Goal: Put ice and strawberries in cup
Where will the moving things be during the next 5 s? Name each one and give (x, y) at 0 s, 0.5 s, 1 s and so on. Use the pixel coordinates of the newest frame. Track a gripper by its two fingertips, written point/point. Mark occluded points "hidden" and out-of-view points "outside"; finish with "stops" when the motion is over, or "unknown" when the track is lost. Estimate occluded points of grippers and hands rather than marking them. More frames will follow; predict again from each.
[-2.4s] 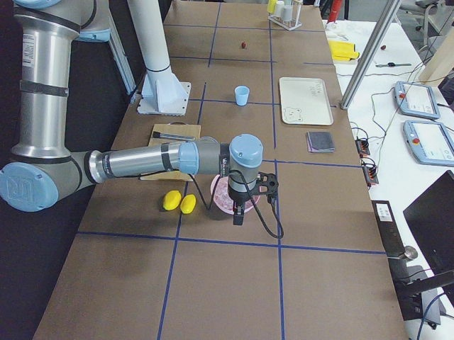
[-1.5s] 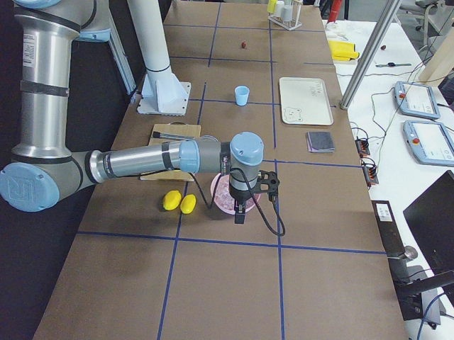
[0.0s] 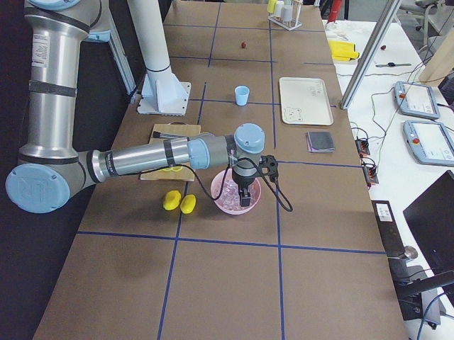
clear ice cube: (233, 188) (233, 188) (233, 188) (233, 188) (233, 188) (233, 188) (233, 188) (233, 188) (233, 185) (235, 178) (238, 171)
right gripper: (245, 207)/(245, 203) (241, 201)/(242, 198) (238, 195)/(238, 192) (234, 190)/(235, 186) (233, 190)/(234, 186) (232, 190)/(233, 187) (232, 191)/(233, 187) (233, 190)/(233, 187) (233, 186)/(233, 183) (235, 179)/(235, 176) (238, 172)/(238, 169)

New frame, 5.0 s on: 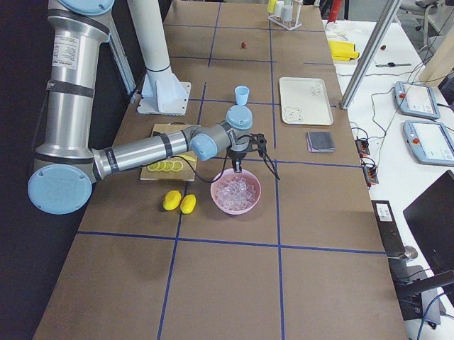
clear ice cube: (238, 171) (238, 140) (239, 109) (240, 85) hidden hidden hidden hidden hidden hidden hidden
right gripper: (238, 172)/(238, 169) (238, 141)/(239, 139) (238, 110)/(241, 109) (238, 85)/(242, 85) (238, 88)/(242, 88) (238, 90)/(242, 90) (240, 99)/(244, 99) (245, 118)/(249, 118) (248, 143)/(249, 143) (249, 170)/(248, 169) (250, 197)/(247, 196)

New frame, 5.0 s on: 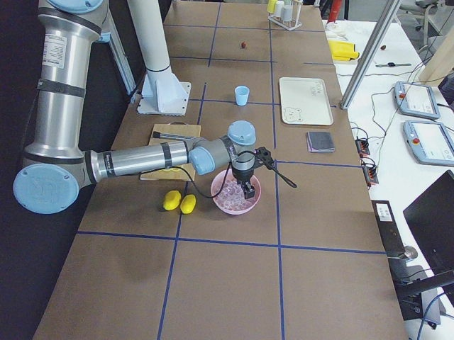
clear ice cube: (243, 202) (243, 202) (243, 202) (243, 202) (244, 201) (246, 198) (250, 183) (255, 161) (247, 119) (242, 96) (239, 87)
right gripper: (250, 198)/(247, 197) (247, 201)/(244, 200) (246, 202)/(243, 201) (246, 203)/(242, 202) (246, 202)/(242, 201) (247, 199)/(244, 198) (251, 183)/(248, 183) (256, 162)/(253, 161) (247, 120)/(248, 119) (241, 97)/(244, 96) (238, 87)/(242, 87)

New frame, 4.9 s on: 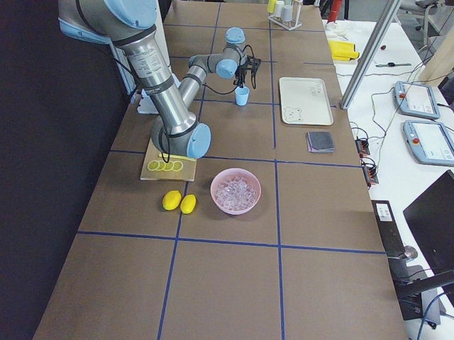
right gripper: (238, 86)/(242, 86) (236, 90)/(241, 90) (237, 97)/(240, 97) (237, 105)/(240, 104) (240, 127)/(242, 126) (245, 157)/(245, 156) (250, 187)/(248, 185) (252, 193)/(249, 192) (250, 192)/(247, 190) (248, 192)/(245, 191) (249, 186)/(246, 185)

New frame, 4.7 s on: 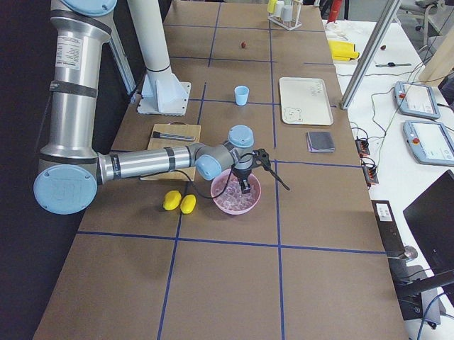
clear ice cube: (246, 192) (248, 179) (251, 166) (251, 150) (246, 124) (241, 98) (238, 84) (237, 88) hidden hidden hidden
right gripper: (248, 193)/(245, 192) (250, 180)/(247, 179) (252, 167)/(249, 166) (253, 151)/(250, 150) (247, 124)/(246, 124) (240, 98)/(243, 98) (236, 85)/(240, 85) (235, 89)/(239, 89) (241, 99)/(244, 99) (248, 113)/(251, 112) (251, 139)/(252, 137)
left gripper: outside outside outside outside outside outside outside outside outside (244, 8)/(244, 5) (247, 22)/(247, 20)

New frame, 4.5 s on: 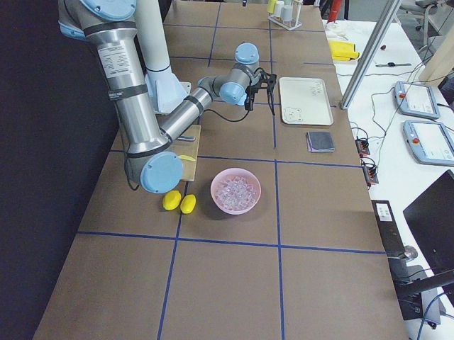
red strawberry: hidden hidden hidden (243, 45) (243, 45) (243, 44) (243, 44) (242, 43) (241, 56) (239, 72) (241, 75)
right gripper: (248, 110)/(250, 110) (250, 137)/(252, 135) (253, 163)/(253, 161) (256, 183)/(255, 180) (258, 181)/(257, 178) (259, 179)/(258, 176) (259, 179)/(258, 176) (259, 179)/(258, 176) (260, 178)/(259, 175) stops
left gripper: (244, 6)/(244, 4) (247, 21)/(247, 18) (250, 35)/(250, 33) (251, 47)/(251, 44) (247, 48)/(247, 44) (243, 48)/(244, 44) (243, 47)/(243, 44) (242, 46)/(243, 43) (241, 58)/(241, 55) (239, 74)/(240, 71) (241, 77)/(242, 74)

